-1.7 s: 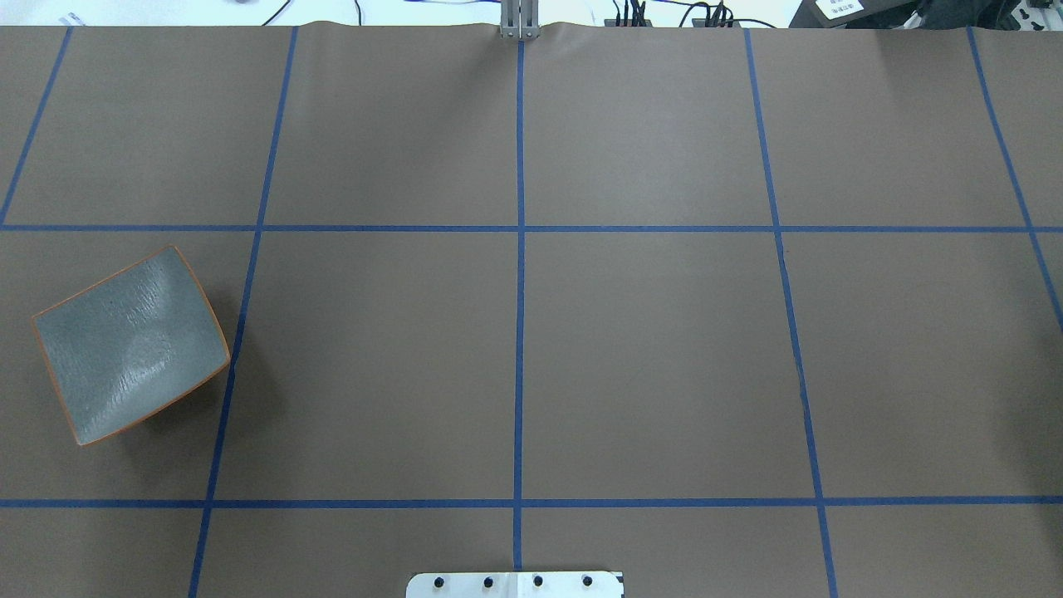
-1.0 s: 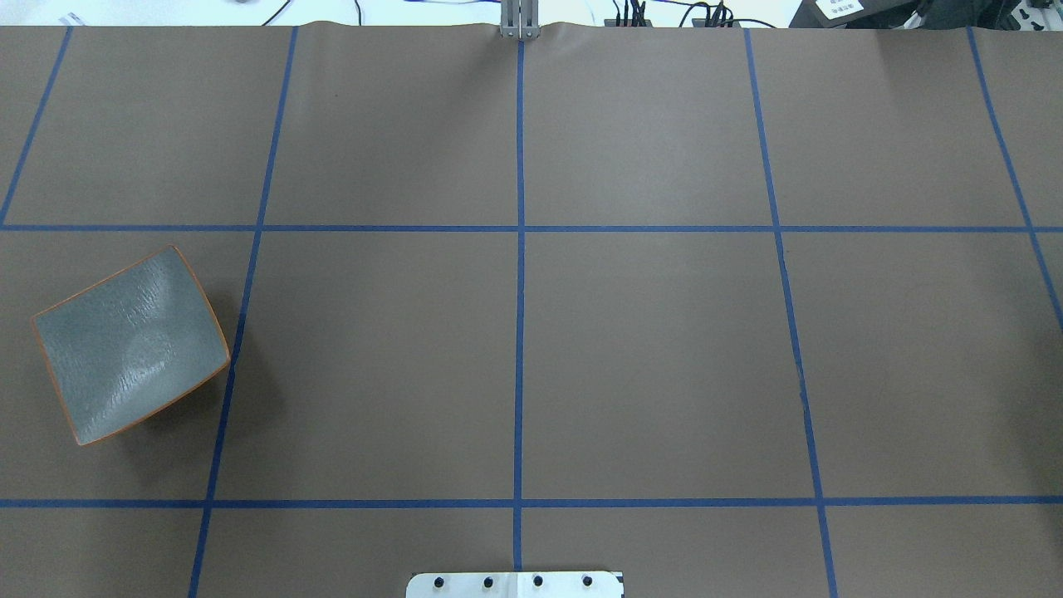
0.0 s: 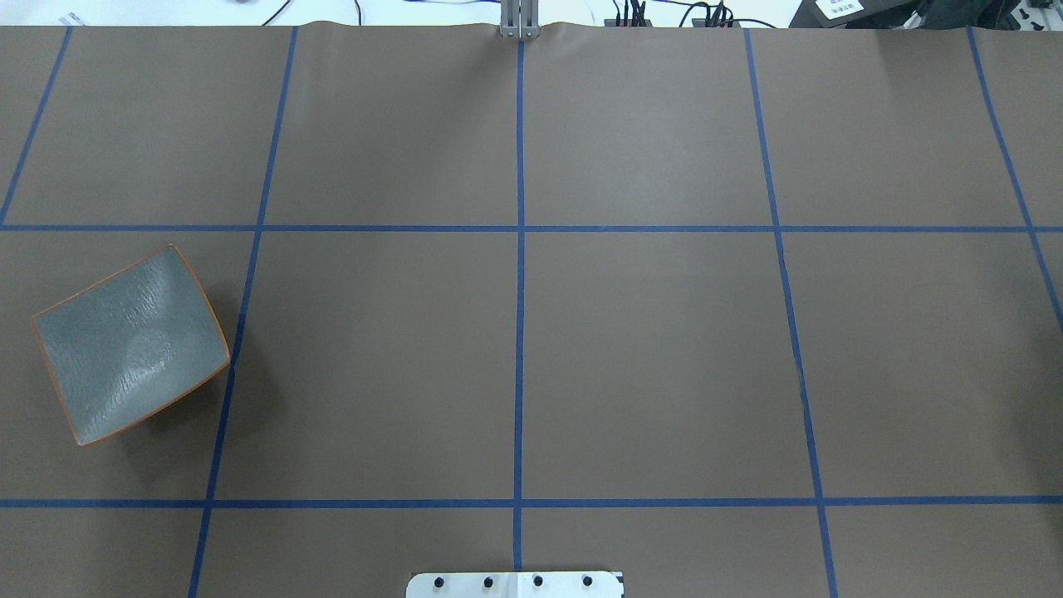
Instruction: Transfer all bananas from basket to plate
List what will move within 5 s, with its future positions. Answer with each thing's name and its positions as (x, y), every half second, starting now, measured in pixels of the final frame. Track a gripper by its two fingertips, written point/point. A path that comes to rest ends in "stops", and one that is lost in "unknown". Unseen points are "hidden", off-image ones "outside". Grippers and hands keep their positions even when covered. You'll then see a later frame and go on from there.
yellow banana: hidden hidden hidden hidden hidden hidden hidden (944, 141) (829, 109) (721, 138) (613, 167)
robot's left gripper: outside outside outside outside outside outside outside/(8, 144) (97, 152)/(161, 121) (172, 144)/(232, 106) (245, 161)/(300, 117) (334, 183)/(386, 125)
robot's right gripper: outside outside outside outside outside outside (983, 203)/(1006, 211) (889, 141)/(914, 154) (797, 125)/(824, 139) (676, 140)/(699, 161) (565, 182)/(589, 201)

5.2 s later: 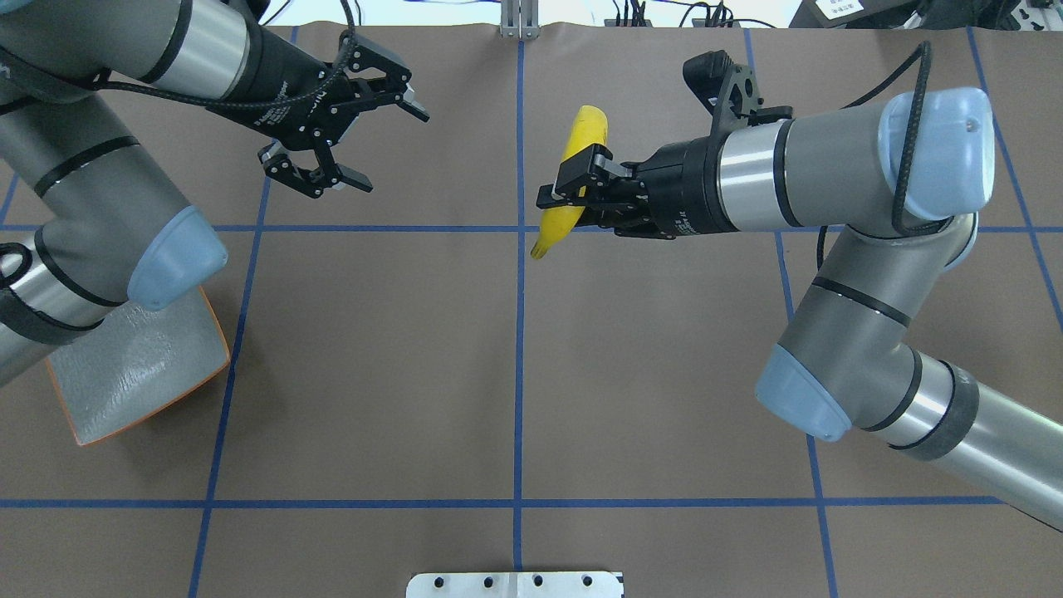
yellow banana: (573, 178) (554, 203) (538, 215) (528, 202) (520, 197) (513, 199) (513, 200) (511, 205) (508, 215) (501, 225) (444, 243)
robot's left gripper: (368, 182)/(420, 120) (409, 170)/(460, 106) (423, 165)/(472, 99) (452, 165)/(493, 88) (481, 176)/(517, 96) (493, 190)/(529, 112) (501, 193)/(534, 122) (505, 198)/(537, 128) (512, 197)/(540, 136) (519, 193)/(536, 157) (454, 220)/(469, 187)
robot's right gripper: (542, 199)/(567, 215) (529, 244)/(555, 248) (517, 258)/(542, 259) (503, 240)/(527, 246) (491, 239)/(515, 245) (485, 241)/(507, 248) (484, 238)/(507, 245) (482, 240)/(505, 247) (479, 245)/(502, 252) (480, 237)/(524, 251) (558, 246)/(593, 258)

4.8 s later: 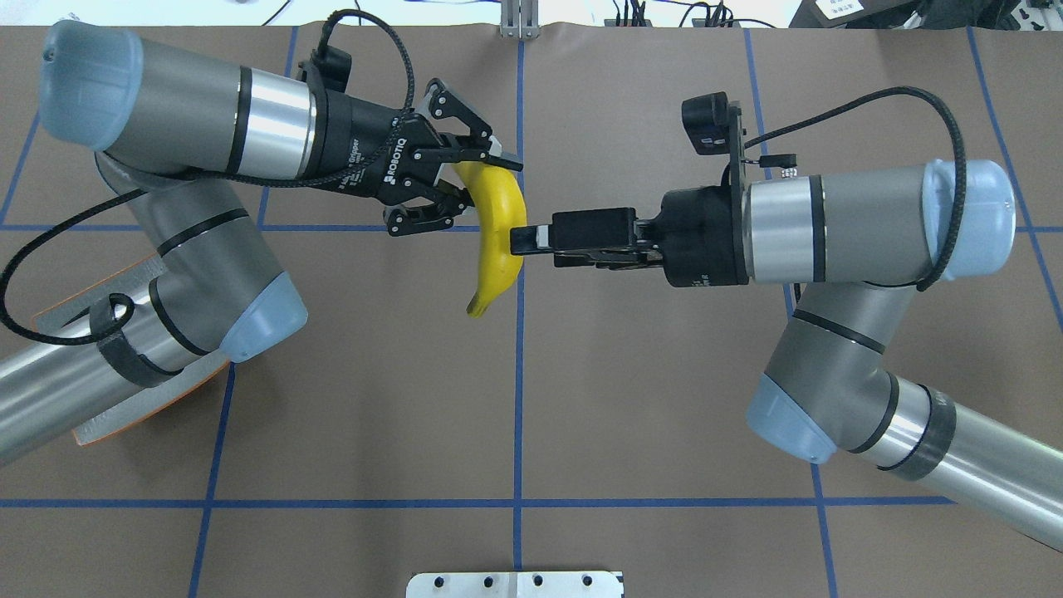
yellow banana: (497, 229) (378, 260) (232, 296) (188, 317) (143, 337) (98, 358) (93, 364) (112, 360) (130, 348) stops
robot's left gripper: (500, 202)/(516, 167) (386, 231)/(399, 201) (243, 277)/(259, 257) (141, 325)/(161, 310) (118, 333)/(139, 318) (105, 332)/(127, 316) (95, 338)/(118, 322) (87, 344)/(114, 324) (67, 353)/(120, 316) (75, 329)/(127, 290) (72, 309)/(122, 269)
robot's right gripper: (513, 241)/(554, 254) (613, 236)/(645, 251) (695, 215)/(726, 233) (732, 201)/(763, 221) (737, 199)/(768, 220) (739, 197)/(770, 219) (740, 197)/(771, 218) (740, 192)/(770, 215) (741, 188)/(771, 211) (802, 173)/(832, 198) (948, 156)/(983, 170)

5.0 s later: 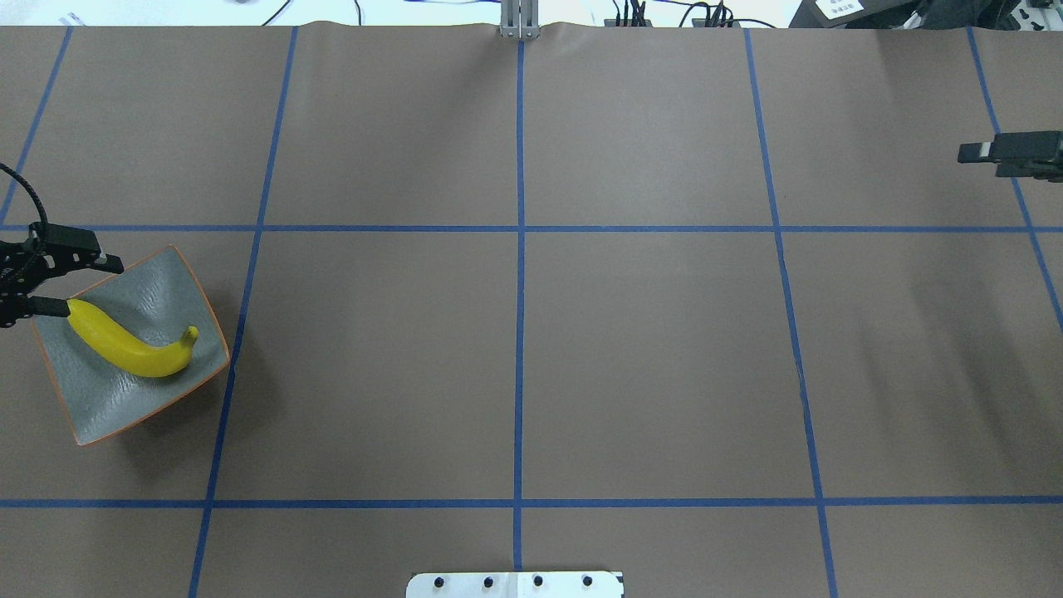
robot's left gripper: (70, 307)/(120, 268) (59, 300)/(111, 267) (61, 301)/(113, 268) (64, 299)/(116, 266) (64, 297)/(115, 265) (65, 296)/(116, 264) (70, 293)/(122, 261) (71, 292)/(123, 260) (72, 291)/(123, 259) (73, 290)/(124, 258) (95, 276)/(144, 242)
robot's right gripper: (961, 156)/(997, 170) outside outside outside outside outside outside outside outside outside outside

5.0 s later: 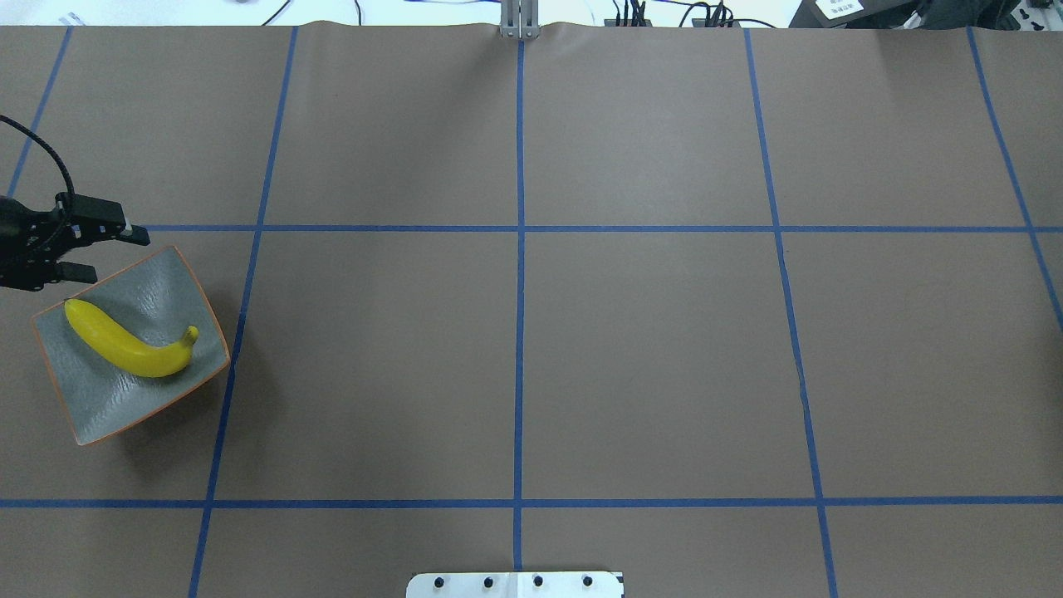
bright yellow banana: hidden hidden (966, 118) (870, 109) (773, 100) (693, 107) (630, 129) (564, 154) (545, 171) (526, 183) (505, 190)
robot's left gripper: (100, 273)/(149, 238) (169, 225)/(213, 180) (259, 173)/(298, 118) (303, 171)/(343, 113) (342, 178)/(382, 117) (365, 188)/(405, 126) (382, 189)/(422, 124) (435, 173)/(475, 98) (458, 159)/(496, 77) (466, 157)/(501, 70) (474, 164)/(508, 77)
robot's right gripper: outside outside (964, 128)/(966, 136) (849, 117)/(858, 125) (759, 103)/(776, 110) (661, 125)/(686, 127) (599, 141)/(624, 148) (551, 158)/(576, 169) (530, 179)/(553, 192) (518, 192)/(538, 204) (493, 201)/(512, 214)

